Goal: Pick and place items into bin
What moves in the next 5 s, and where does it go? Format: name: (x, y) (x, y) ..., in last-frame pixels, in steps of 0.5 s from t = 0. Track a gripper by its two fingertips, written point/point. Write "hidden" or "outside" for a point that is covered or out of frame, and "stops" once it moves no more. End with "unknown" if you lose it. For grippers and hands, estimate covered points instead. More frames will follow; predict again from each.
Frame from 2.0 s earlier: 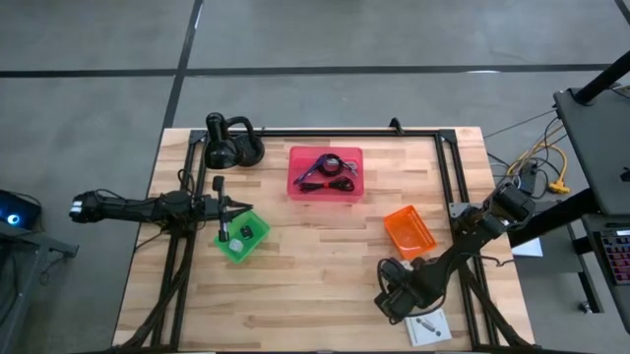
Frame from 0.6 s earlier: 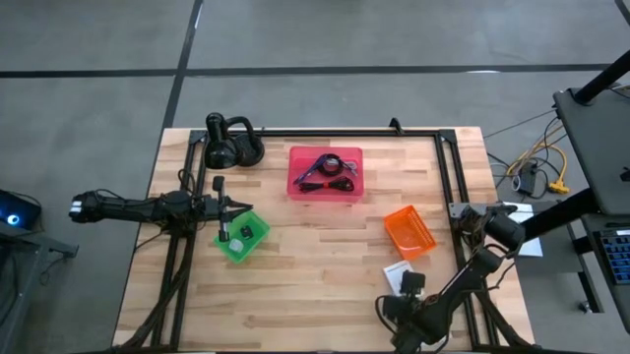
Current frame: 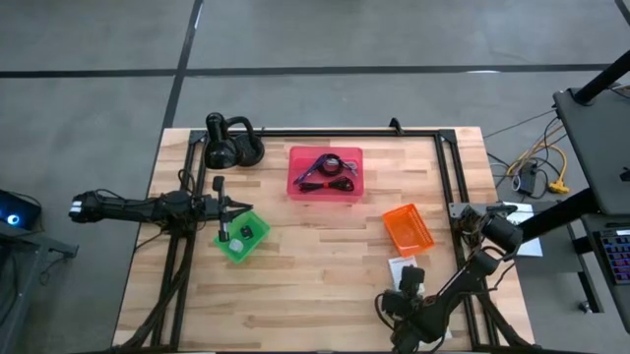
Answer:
robot's right gripper: (399, 296)/(401, 287) (403, 296)/(403, 294) (404, 296)/(404, 296) (412, 286)/(412, 286) (405, 312)/(406, 301) (411, 335)/(414, 304) (419, 350)/(416, 319) (421, 347)/(416, 317) (423, 346)/(416, 316) (421, 346)/(419, 316) (419, 342)/(415, 313)

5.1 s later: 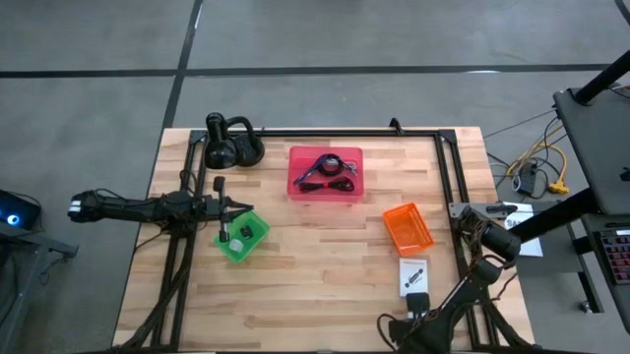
white product box: (426, 327) (426, 327) (425, 326) (425, 326) (422, 324) (418, 320) (415, 317) stops
robot's right gripper: (418, 342)/(415, 312) (415, 338)/(414, 311) (407, 333)/(413, 307) (406, 331)/(411, 305) (403, 330)/(413, 306) (396, 324)/(404, 299) (394, 314)/(400, 288) (402, 299)/(410, 274) (417, 317)/(431, 293) (421, 325)/(432, 301) (424, 329)/(433, 305)

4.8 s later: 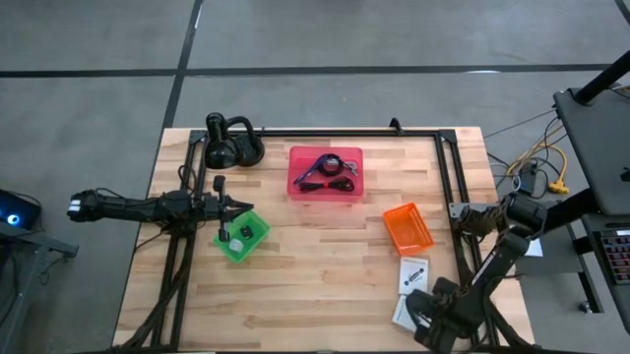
robot's right gripper: (423, 327)/(433, 302) (426, 331)/(433, 305) (420, 338)/(427, 313) (420, 336)/(427, 311) (420, 336)/(427, 311) (419, 336)/(426, 310) (421, 337)/(426, 311) (421, 333)/(423, 312) (412, 324)/(414, 301) (401, 317)/(404, 290) (422, 335)/(423, 307)

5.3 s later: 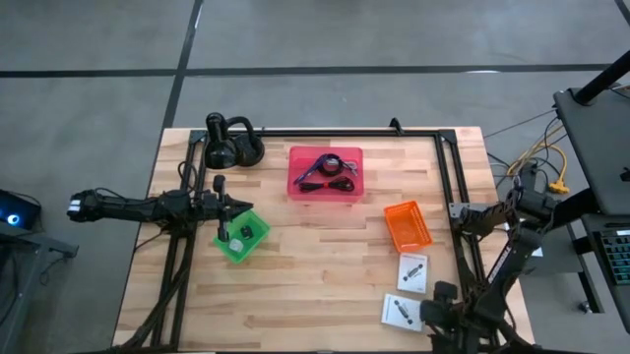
white product box: (403, 312) (400, 312) (389, 311) (388, 311) (388, 312) stops
robot's right gripper: (430, 336)/(431, 309) (416, 331)/(420, 305) (402, 330)/(403, 302) (393, 329)/(393, 301) (393, 330)/(390, 303) (388, 329)/(384, 302) (387, 326)/(384, 299) (384, 326)/(381, 299) (379, 312)/(378, 285) (379, 297)/(386, 271) (408, 327)/(411, 299)

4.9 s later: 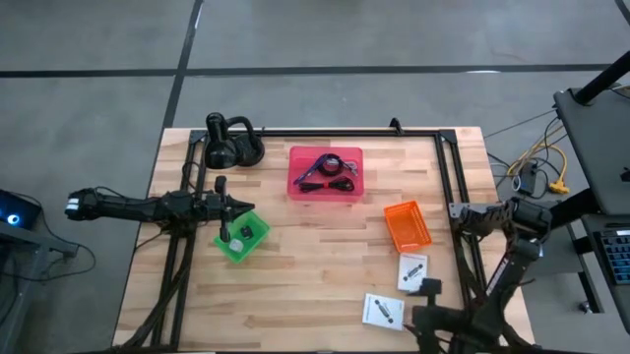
white product box: (383, 312) (383, 312) (379, 309) (374, 306) (370, 304) (369, 304) (367, 301) (365, 299) stops
robot's right gripper: (403, 323)/(405, 295) (411, 331)/(413, 310) (411, 323)/(411, 323) (395, 316)/(395, 316) (389, 309)/(389, 309) (391, 334)/(391, 333) (387, 326)/(386, 325) (379, 309)/(379, 309) (371, 300)/(371, 298) (365, 322)/(363, 306) (366, 315)/(368, 288)

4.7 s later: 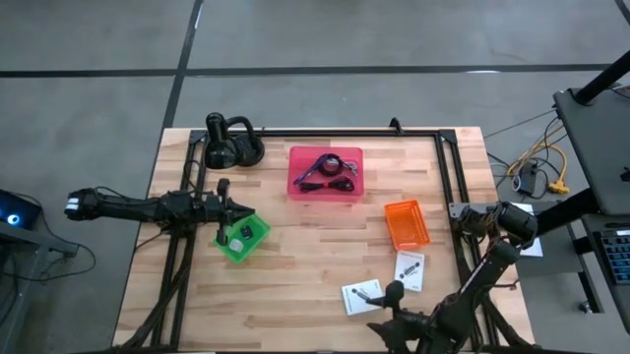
white product box: (363, 297) (363, 297) (363, 297) (363, 297) (363, 297) (363, 297) (363, 300) (362, 304) (363, 311) (364, 313) (367, 315)
robot's right gripper: (367, 323)/(366, 303) (366, 317)/(364, 289) (363, 309)/(357, 282) (363, 306)/(355, 280) (367, 308)/(360, 283) (372, 307)/(365, 283) (373, 312)/(366, 288) (371, 306)/(365, 292) (368, 305)/(365, 299) stops

